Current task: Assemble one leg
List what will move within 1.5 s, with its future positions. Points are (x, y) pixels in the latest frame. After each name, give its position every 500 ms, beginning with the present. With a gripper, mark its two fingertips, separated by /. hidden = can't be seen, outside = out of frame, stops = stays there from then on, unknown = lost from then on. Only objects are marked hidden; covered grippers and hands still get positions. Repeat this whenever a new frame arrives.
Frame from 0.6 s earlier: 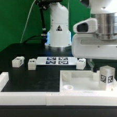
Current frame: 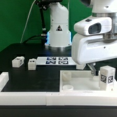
white square tabletop: (89, 84) (89, 84) (83, 83) (80, 82)
white table leg with markers: (107, 80) (107, 80) (102, 79) (99, 79)
gripper: (97, 75)/outside (103, 73)/(112, 72) (98, 72)/(108, 73) (93, 71)/(102, 74)

